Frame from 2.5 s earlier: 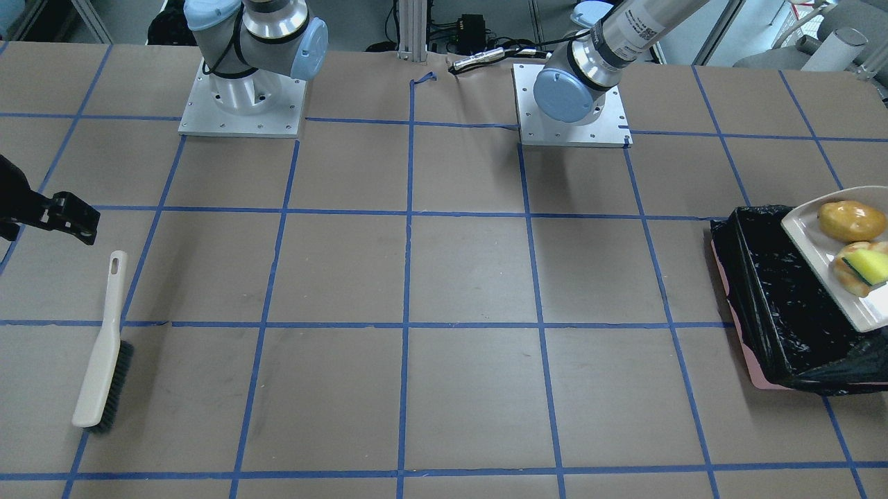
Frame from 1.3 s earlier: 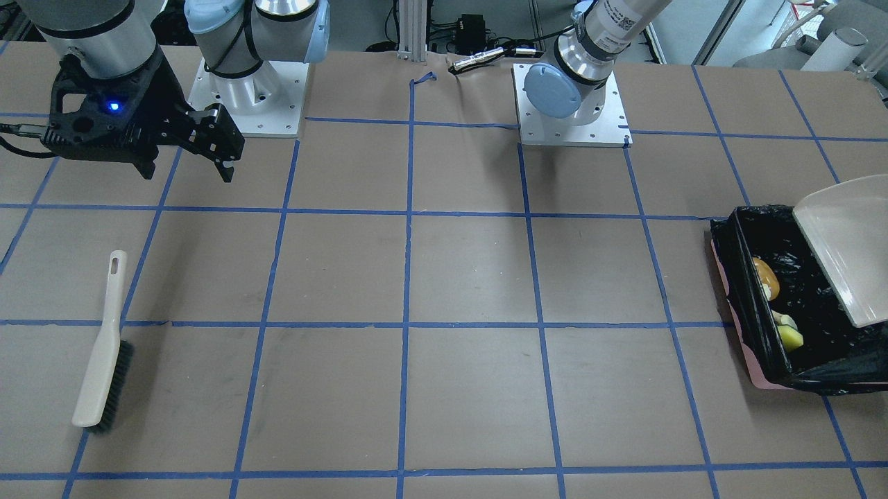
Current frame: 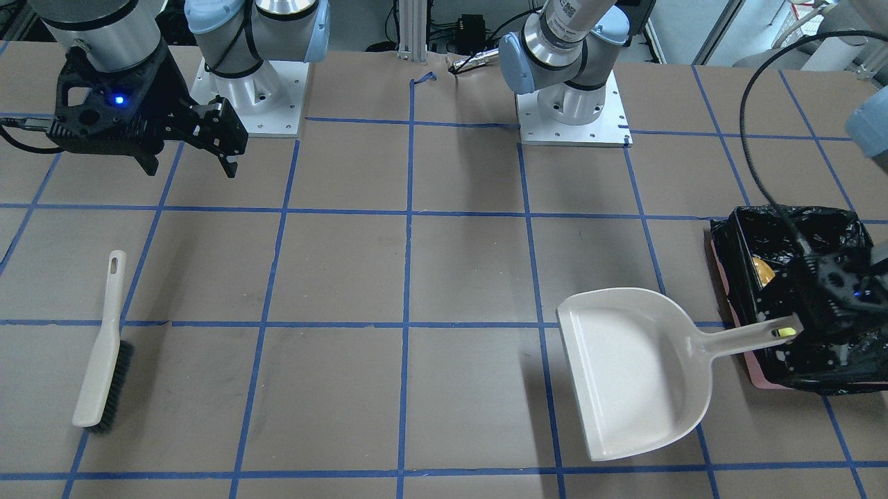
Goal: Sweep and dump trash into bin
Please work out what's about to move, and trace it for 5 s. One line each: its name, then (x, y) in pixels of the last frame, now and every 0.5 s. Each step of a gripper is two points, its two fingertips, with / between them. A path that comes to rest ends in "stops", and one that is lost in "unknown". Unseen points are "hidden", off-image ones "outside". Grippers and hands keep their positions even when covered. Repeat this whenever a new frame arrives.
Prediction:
white dustpan: (652, 366) (615, 386) (577, 406) (564, 417) (572, 419) stops
robot's left gripper: (756, 348)/(753, 342) (673, 389)/(671, 384) (639, 408)/(638, 403) (655, 412)/(653, 407) (655, 411)/(654, 406) (658, 412)/(656, 407) (657, 412)/(655, 406) (660, 428)/(649, 388) (681, 422)/(663, 362) (727, 380)/(701, 316) (700, 344)/(668, 279)

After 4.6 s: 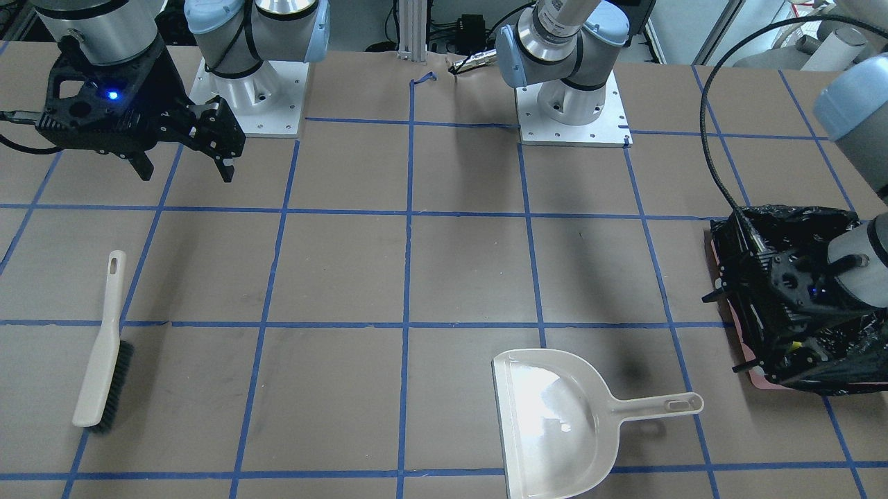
robot's left gripper: (730, 369)/(702, 305) (688, 339)/(655, 276) (640, 330)/(600, 270) (624, 296)/(572, 243) (629, 263)/(566, 223) (631, 259)/(563, 233) (633, 261)/(564, 243) (635, 240)/(565, 226) (635, 236)/(566, 223) (663, 220)/(591, 215) (654, 205)/(585, 206)

